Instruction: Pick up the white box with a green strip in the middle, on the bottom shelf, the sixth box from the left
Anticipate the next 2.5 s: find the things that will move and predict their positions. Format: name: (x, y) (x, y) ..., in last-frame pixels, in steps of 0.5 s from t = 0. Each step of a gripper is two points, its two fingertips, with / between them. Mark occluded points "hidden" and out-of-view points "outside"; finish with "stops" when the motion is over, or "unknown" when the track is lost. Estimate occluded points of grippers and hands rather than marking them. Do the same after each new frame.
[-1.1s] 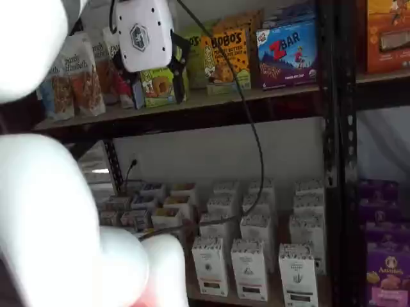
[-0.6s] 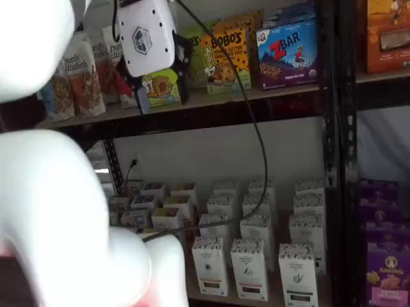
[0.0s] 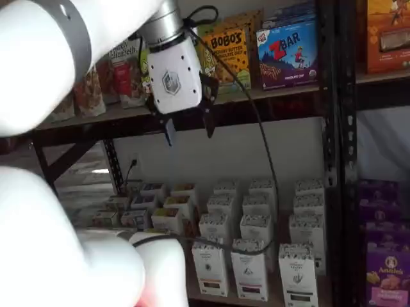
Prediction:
gripper: (176, 139)/(212, 133) (195, 178)/(228, 173) (206, 210)/(237, 207) (217, 231)/(247, 230) (226, 239)/(254, 238) (235, 243)/(262, 242)

